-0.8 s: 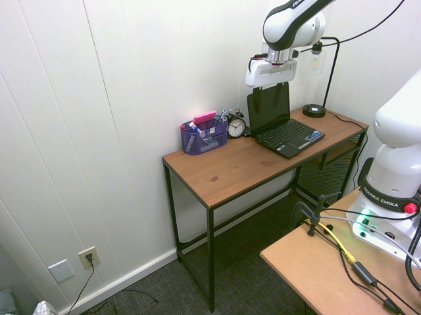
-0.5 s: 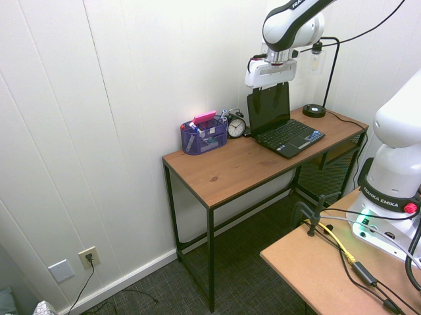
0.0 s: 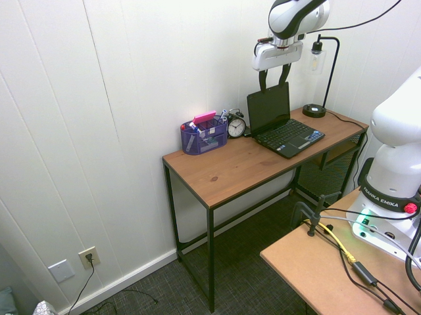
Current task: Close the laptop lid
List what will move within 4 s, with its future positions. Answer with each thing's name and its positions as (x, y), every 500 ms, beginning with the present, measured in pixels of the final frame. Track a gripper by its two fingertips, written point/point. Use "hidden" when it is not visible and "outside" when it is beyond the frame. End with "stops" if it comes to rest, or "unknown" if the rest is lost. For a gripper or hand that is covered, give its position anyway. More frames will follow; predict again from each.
black laptop: (281, 123) (281, 123) (281, 123) (281, 123) (281, 123) (281, 123) (282, 124) (286, 129) (289, 133)
robot gripper: (264, 93)/(280, 87) (255, 85)/(270, 80) (251, 88)/(267, 83) (248, 92)/(263, 88) (251, 95)/(263, 92) (255, 98)/(261, 96) (261, 102)/(264, 101) (273, 111)/(275, 110) (280, 117)/(282, 116)

